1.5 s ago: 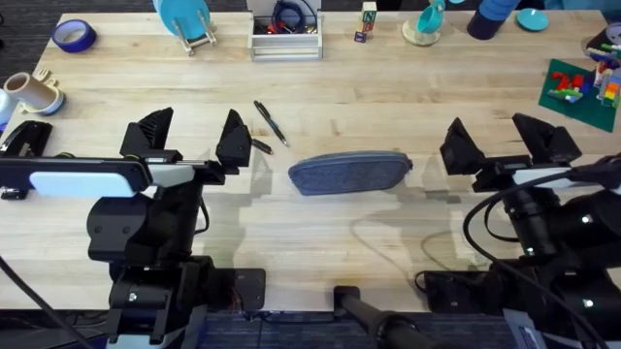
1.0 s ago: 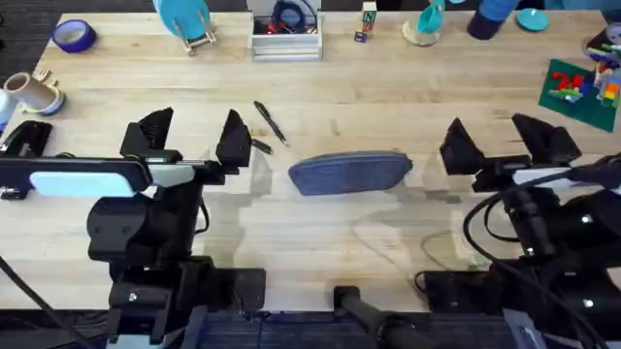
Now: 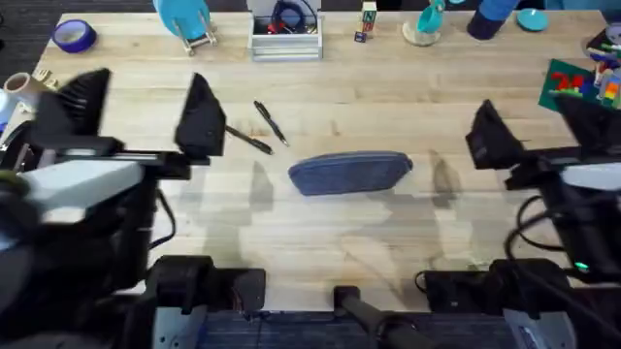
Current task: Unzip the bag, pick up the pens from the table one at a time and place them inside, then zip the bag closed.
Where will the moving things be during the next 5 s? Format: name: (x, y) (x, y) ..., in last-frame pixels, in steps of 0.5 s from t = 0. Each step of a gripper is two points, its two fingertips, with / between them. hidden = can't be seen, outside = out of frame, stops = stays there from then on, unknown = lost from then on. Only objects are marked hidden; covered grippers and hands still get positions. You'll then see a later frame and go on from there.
robot's left gripper: (98, 71)/(182, 74) outside outside outside (129, 41)/(209, 76) (183, 83)/(232, 136) (251, 111)/(272, 167) (284, 141)/(295, 185) (293, 148)/(300, 186) (294, 150)/(300, 182) (297, 165)/(297, 165)
robot's right gripper: (484, 100)/(550, 95) (556, 77)/outside (573, 57)/outside (546, 70)/outside (508, 84)/(582, 40) (508, 84)/(581, 40) (508, 84)/(581, 40) (508, 84)/(581, 40) (508, 84)/(581, 40) (508, 84)/(580, 40) (505, 96)/(572, 43)

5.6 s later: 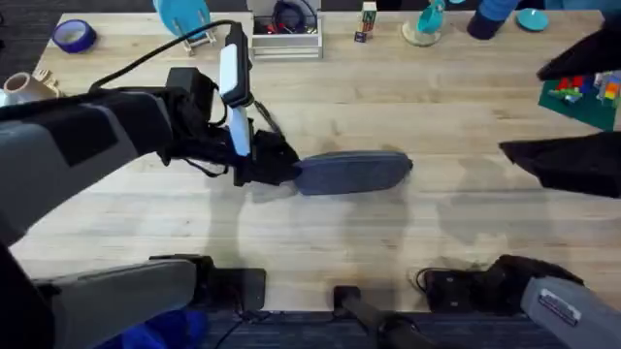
robot's right gripper: (497, 140)/(530, 75) (483, 156)/(483, 98) (449, 182)/(449, 135) (420, 183)/(423, 139) (409, 182)/(412, 142) (400, 185)/(400, 146) (400, 185)/(401, 146) (399, 185)/(400, 146) (399, 167)/(399, 166) (399, 168)/(399, 168) (404, 166)/(404, 165)

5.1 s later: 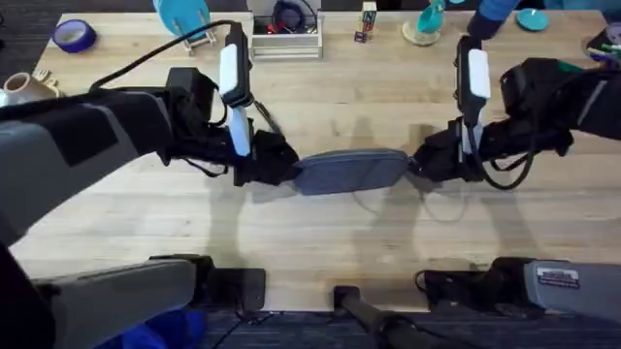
robot's left gripper: (297, 165)/(297, 165) (297, 165)/(297, 165) (297, 165)/(297, 165) (297, 165)/(297, 165) (297, 165)/(297, 165) (297, 165)/(297, 165) (297, 165)/(297, 165) (297, 165)/(297, 165) (297, 165)/(297, 166) (297, 165)/(297, 165) (293, 148)/(300, 187)
robot's right gripper: (404, 166)/(404, 165) (410, 153)/(410, 153) (404, 149)/(404, 149) (400, 142)/(400, 142) (381, 143)/(381, 143) (359, 146)/(359, 146) (327, 150)/(327, 149) (312, 155)/(312, 154) (309, 156)/(309, 155) (312, 182)/(304, 133) (312, 182)/(304, 133)

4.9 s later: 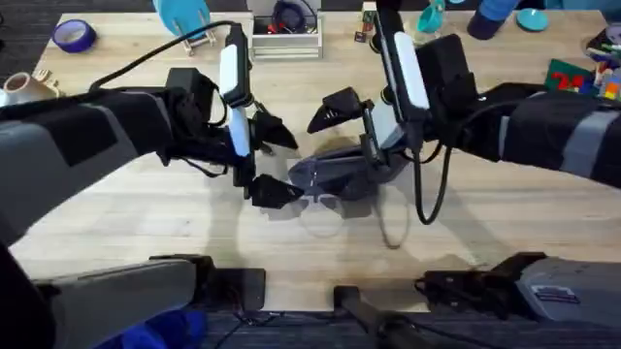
robot's left gripper: (293, 147)/(300, 186) (294, 148)/(301, 187) (287, 149)/(295, 188) (263, 132)/(278, 187) (237, 161)/(270, 222) (231, 158)/(267, 218) stops
robot's right gripper: (312, 182)/(304, 133) (312, 183)/(304, 133) (325, 184)/(321, 134) (355, 184)/(355, 128) (382, 180)/(386, 122) (387, 175)/(389, 134) (396, 154)/(395, 145) (392, 152)/(392, 152) (381, 150)/(381, 150) (372, 147)/(372, 147) (372, 148)/(372, 148)

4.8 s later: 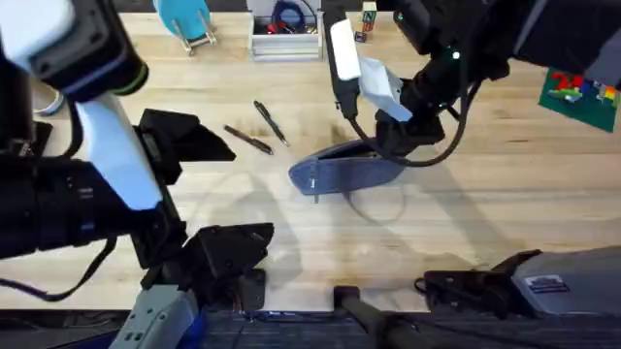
robot's right gripper: (372, 148)/(372, 148) (372, 148)/(372, 148) (372, 151)/(372, 151) (369, 155)/(369, 155) (366, 162)/(366, 162) (370, 179)/(362, 147) (370, 183)/(361, 144) (368, 182)/(362, 142) (372, 172)/(370, 126) (382, 169)/(382, 118) (395, 179)/(402, 125)

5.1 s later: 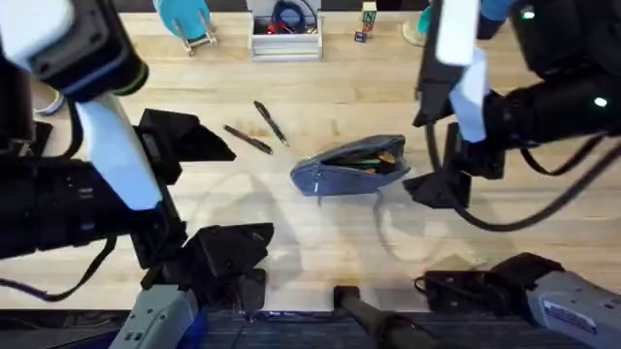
robot's left gripper: (231, 158)/(267, 218) (231, 158)/(267, 218) (231, 158)/(267, 218) (231, 158)/(267, 218) (231, 158)/(267, 218) (227, 149)/(264, 210) (199, 77)/(250, 134) (213, 108)/(259, 94) (226, 143)/(263, 119) (206, 142)/(239, 113) (220, 149)/(248, 121)
robot's right gripper: (399, 178)/(408, 124) (416, 187)/(438, 132) (427, 214)/(451, 158) (434, 236)/(455, 178) stops

